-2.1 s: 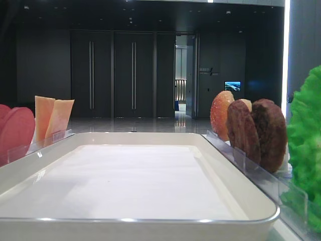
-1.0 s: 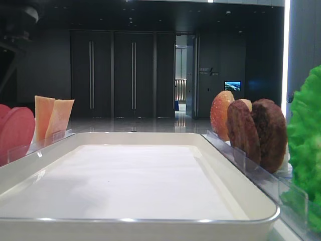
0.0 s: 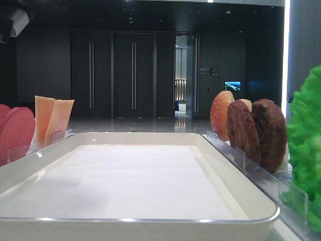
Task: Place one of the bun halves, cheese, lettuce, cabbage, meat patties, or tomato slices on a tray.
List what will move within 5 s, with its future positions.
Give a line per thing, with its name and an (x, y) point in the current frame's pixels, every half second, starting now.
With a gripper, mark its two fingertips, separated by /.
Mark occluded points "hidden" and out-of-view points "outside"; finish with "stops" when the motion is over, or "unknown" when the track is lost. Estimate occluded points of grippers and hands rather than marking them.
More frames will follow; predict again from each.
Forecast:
bottom bun half: hidden hidden hidden hidden (51, 66) (92, 112) (114, 139) (113, 154) (112, 156) (107, 160) (95, 177)
robot's left gripper: outside outside outside outside (17, 34)/(29, 26) (71, 95)/(82, 88) (93, 132)/(103, 125) (92, 140)/(102, 133) (89, 143)/(99, 136) (79, 151)/(95, 141) (53, 167)/(99, 139)

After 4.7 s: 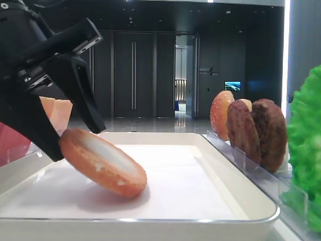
bottom bun half: (103, 163) (89, 188) stops
robot's left gripper: (66, 160)/(100, 138) (31, 177)/(87, 148) (17, 136)/(74, 108) outside/(2, 34) outside outside stops

